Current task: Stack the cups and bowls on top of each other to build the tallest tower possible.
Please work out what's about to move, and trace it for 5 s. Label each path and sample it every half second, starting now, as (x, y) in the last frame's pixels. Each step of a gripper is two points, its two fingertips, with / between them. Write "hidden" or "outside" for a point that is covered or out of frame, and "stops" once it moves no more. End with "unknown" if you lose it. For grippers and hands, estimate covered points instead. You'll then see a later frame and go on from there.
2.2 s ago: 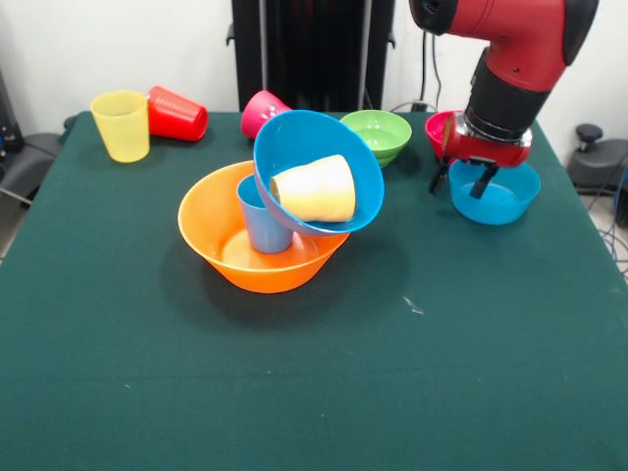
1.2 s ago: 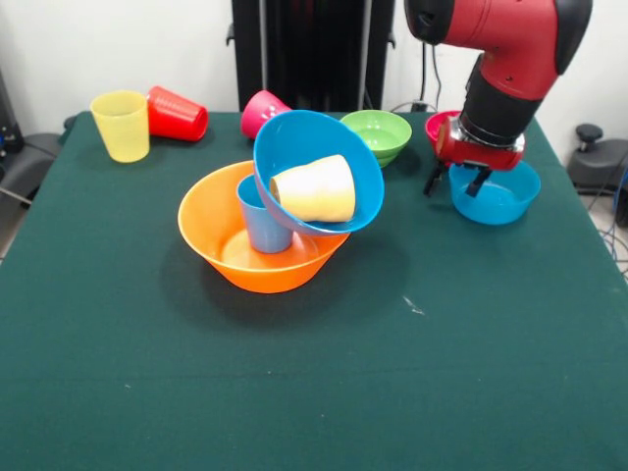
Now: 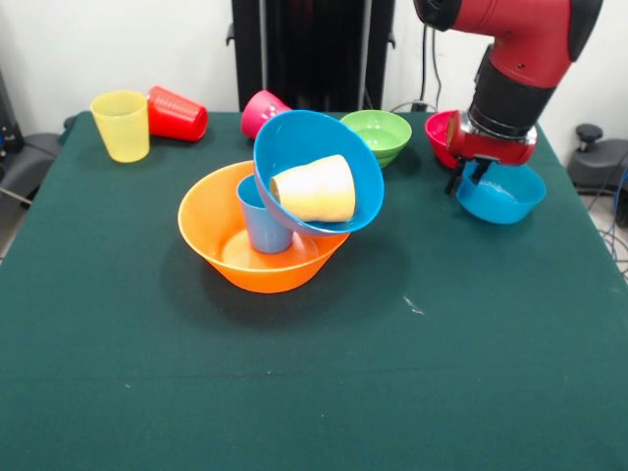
translucent blue bowl: (501, 190) (502, 191) (510, 192) (512, 179) (508, 170) (508, 168) (528, 160) (538, 153) (541, 152) (544, 138) (553, 108)
gripper: (460, 199)/(457, 198) (462, 197)/(460, 197) (471, 189)/(471, 189) (468, 176)/(468, 176) (460, 167)/(460, 167) (465, 164)/(465, 164) (484, 160)/(484, 160) (498, 154)/(498, 154) (497, 153)/(497, 153) (493, 137)/(493, 137) (504, 106)/(504, 106)

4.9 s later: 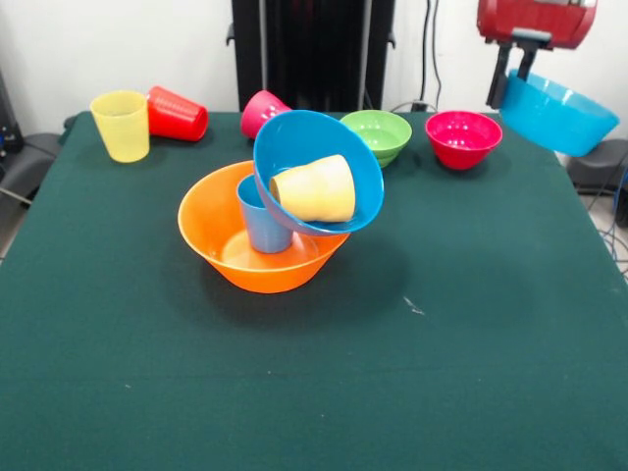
translucent blue bowl: (556, 113) (541, 90) (527, 78) (523, 71) (518, 69) (512, 83) (500, 95) (491, 108) (490, 110) (496, 95) (496, 72)
gripper: (504, 111)/(504, 111) (488, 88)/(488, 88) (473, 76)/(473, 76) (470, 68)/(470, 68) (464, 69)/(464, 69) (460, 82)/(460, 82) (451, 95)/(451, 95) (444, 107)/(444, 107) (442, 111)/(442, 111) (449, 95)/(449, 95) (450, 69)/(450, 69)

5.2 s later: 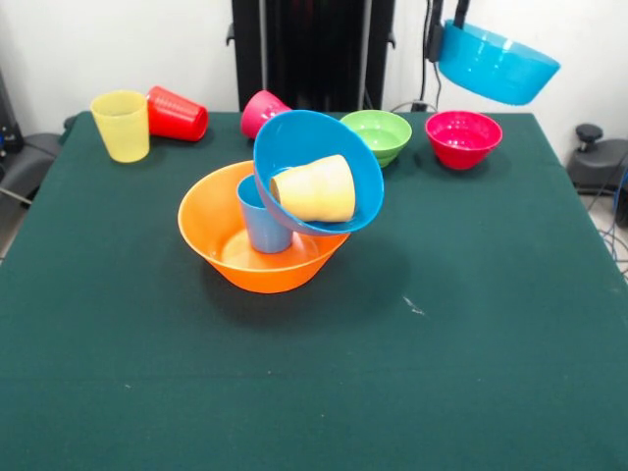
translucent blue bowl: (496, 63) (474, 49) (471, 38) (473, 35) (459, 39) (445, 42) (446, 44) (438, 42) (427, 38) (415, 35) (389, 36)
gripper: (444, 63)/(444, 63) (416, 48)/(416, 48) (411, 39)/(411, 39) (418, 33)/(418, 33) (400, 42)/(400, 42) (385, 47)/(385, 47) (392, 49)/(392, 49) (386, 49)/(386, 49) (372, 44)/(372, 44) (364, 42)/(364, 42) (333, 43)/(333, 43)

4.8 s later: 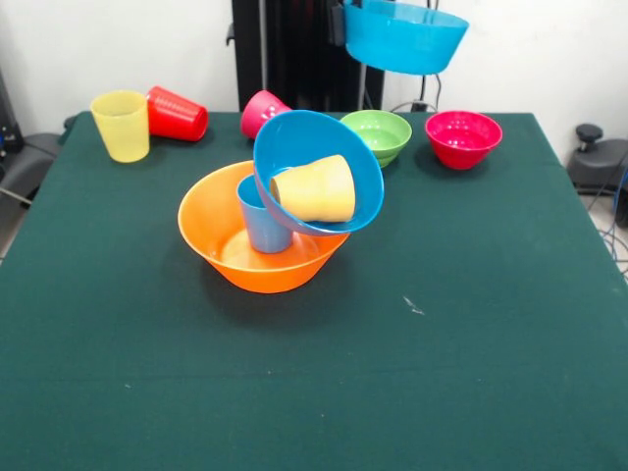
translucent blue bowl: (404, 35) (369, 39) (341, 46) (335, 50) (342, 50) (343, 43) (347, 44) (353, 47) (356, 49) (360, 54) (362, 56)
gripper: (350, 43)/(350, 43) (313, 43)/(313, 43) (286, 51)/(286, 51) (282, 58)/(282, 58) (292, 59)/(292, 59) (295, 51)/(295, 51) (297, 53)/(297, 53) (307, 58)/(307, 58) (309, 62)/(309, 62) (312, 68)/(312, 68) (314, 71)/(314, 71)

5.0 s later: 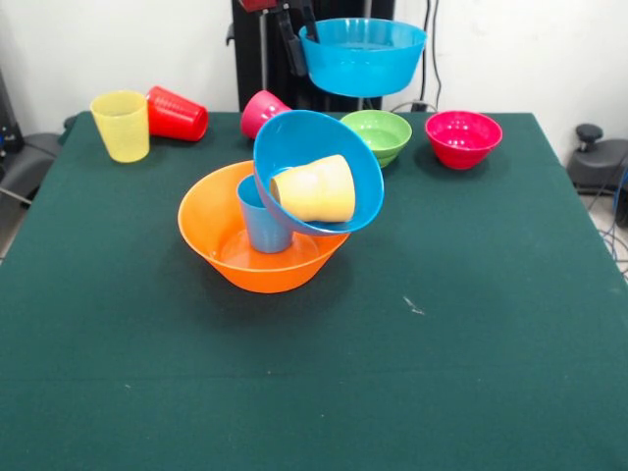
translucent blue bowl: (362, 56) (360, 66) (357, 78) (354, 85) (354, 86) (358, 92) (359, 101) (361, 105) (361, 106) (366, 108) (367, 111)
gripper: (314, 71)/(314, 71) (313, 81)/(313, 81) (307, 96)/(307, 96) (305, 102)/(305, 102) (305, 102)/(305, 102) (309, 106)/(309, 106) (310, 119)/(310, 119) (314, 123)/(314, 123) (314, 123)/(314, 123) (320, 127)/(320, 127) (321, 129)/(321, 129)

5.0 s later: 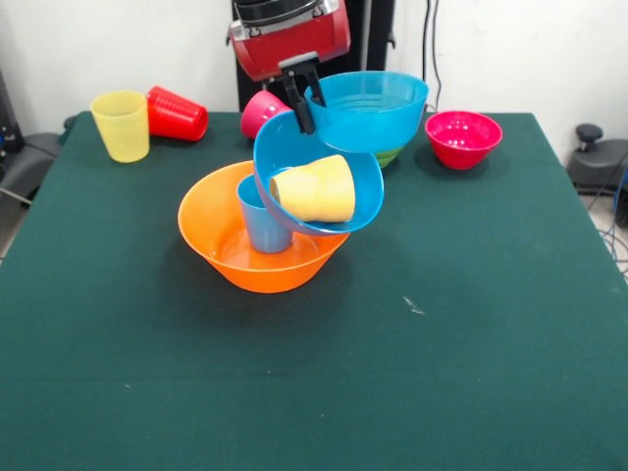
translucent blue bowl: (367, 111) (345, 108) (321, 100) (308, 97) (310, 106) (311, 127) (309, 129) (309, 130) (313, 135) (324, 141) (325, 141)
gripper: (321, 129)/(321, 129) (299, 126)/(299, 126) (275, 116)/(275, 116) (258, 109)/(258, 109) (262, 119)/(262, 119) (265, 140)/(265, 140) (263, 142)/(263, 142) (262, 142)/(262, 142) (267, 148)/(267, 148) (279, 155)/(279, 155) (281, 156)/(281, 156)

